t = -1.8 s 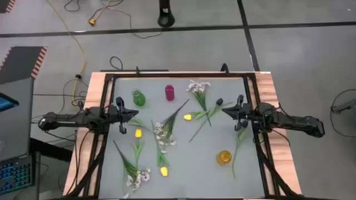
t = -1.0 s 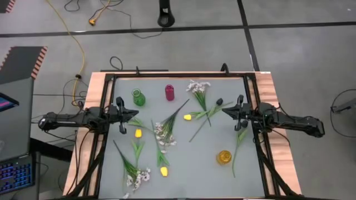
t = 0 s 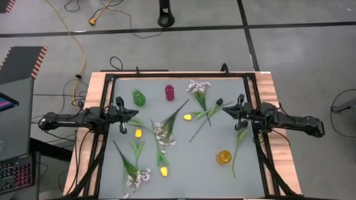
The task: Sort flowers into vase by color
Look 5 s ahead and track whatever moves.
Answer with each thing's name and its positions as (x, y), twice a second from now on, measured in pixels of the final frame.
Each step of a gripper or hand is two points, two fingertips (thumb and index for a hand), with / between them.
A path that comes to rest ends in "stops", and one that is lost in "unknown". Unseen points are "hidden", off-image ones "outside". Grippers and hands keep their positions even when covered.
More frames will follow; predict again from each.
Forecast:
black tulip: (240, 144) (240, 144) (240, 144) (240, 144) (240, 144) (240, 144) (240, 144) (239, 144) (238, 145) (239, 139) (234, 125)
robot's right gripper: (222, 109)/(222, 109) (229, 99)/(230, 96) (226, 103)/(228, 99) (226, 127)/(231, 127) (236, 135)/(243, 134) (238, 138)/(245, 136) (238, 141)/(244, 138) (238, 143)/(241, 141) (240, 141)/(240, 141) (239, 133)/(240, 132) (235, 120)/(235, 120)

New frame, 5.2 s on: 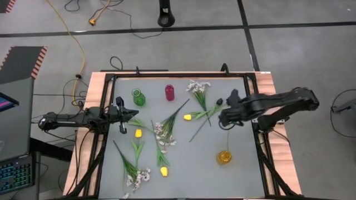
black tulip: (230, 118) (230, 109) (229, 114) (229, 117) (225, 124) (220, 133) (219, 137) (220, 138) (222, 143) (224, 147) (225, 147)
amber glass vase: (224, 158) (224, 158) (224, 158) (224, 158) (224, 158) (224, 158) (224, 159) (225, 161) (227, 163) stops
robot's right gripper: (233, 112)/(233, 112) (230, 107)/(230, 107) (230, 117)/(230, 117) (230, 118)/(231, 118) (226, 124)/(226, 124) (221, 135)/(222, 135) (224, 141)/(224, 140) (223, 142)/(225, 138) (226, 149)/(228, 144) (229, 154)/(230, 148) (235, 153)/(236, 149)

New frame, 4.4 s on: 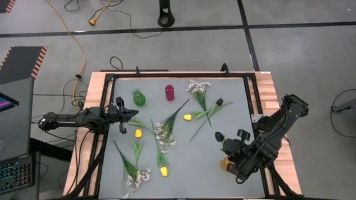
robot's right gripper: (228, 153)/(230, 147) (233, 155)/(235, 150) (238, 147)/(239, 143) (235, 109)/(237, 105) (229, 94)/(231, 90) (222, 83)/(225, 81) (222, 91)/(226, 90) (217, 104)/(221, 103) (213, 107)/(217, 107) stops

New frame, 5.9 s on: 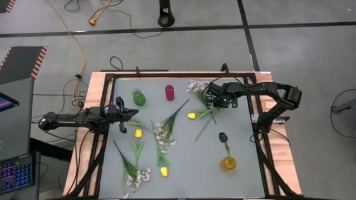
black tulip: (212, 116) (212, 116) (212, 116) (213, 116) (214, 116) (216, 113) (223, 102) (236, 99) (244, 105) (238, 120) (235, 134)
robot's right gripper: (216, 106)/(219, 106) (218, 104)/(222, 104) (218, 103)/(221, 104) (217, 103)/(220, 104) (217, 104)/(218, 104) (212, 98)/(213, 98) (221, 88)/(221, 88) (240, 81)/(240, 81) (242, 91)/(242, 91) (235, 110)/(234, 109) (236, 125)/(236, 124)

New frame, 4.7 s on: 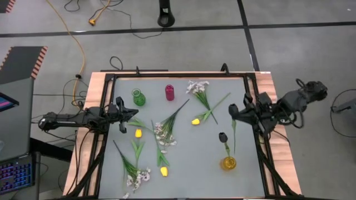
black tulip: (234, 127) (235, 138) (234, 143) (235, 149) (234, 149) (234, 149) (233, 150) (233, 151) (232, 152) (236, 155) (236, 156)
hand on the left: outside outside outside outside (317, 113)/(315, 119) (272, 86)/(272, 91) (217, 52)/(218, 57) (161, 18)/(164, 23) (120, 18)/(123, 21) outside outside
robot's right gripper: (233, 118)/(233, 117) (235, 131)/(235, 130) (234, 139)/(234, 138) (237, 146)/(237, 146) (237, 144)/(236, 143) (235, 145)/(235, 144) (234, 146)/(234, 145) (234, 146)/(234, 144) (234, 148)/(233, 145) (244, 160)/(241, 152) (243, 159)/(241, 152)

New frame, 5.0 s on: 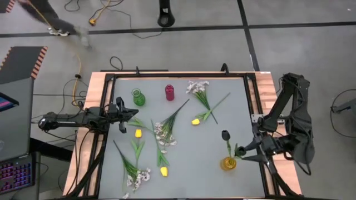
black tulip: (236, 156) (239, 159) (243, 157) (245, 157) (247, 157) stops
robot's left gripper: (139, 111)/(139, 111) (139, 111)/(139, 111) (139, 111)/(139, 111) (139, 111)/(139, 111) (138, 110)/(138, 110) (138, 107)/(139, 110) (143, 116)/(143, 117) (140, 136)/(140, 136) (137, 138)/(138, 139) (135, 139)/(136, 140) (137, 141)/(139, 142)
robot's right gripper: (243, 159)/(241, 152) (245, 160)/(242, 154) (246, 153)/(244, 147) (243, 137)/(242, 132) (235, 121)/(235, 116) (232, 109)/(233, 104) (229, 108)/(231, 103) (226, 110)/(228, 106) stops

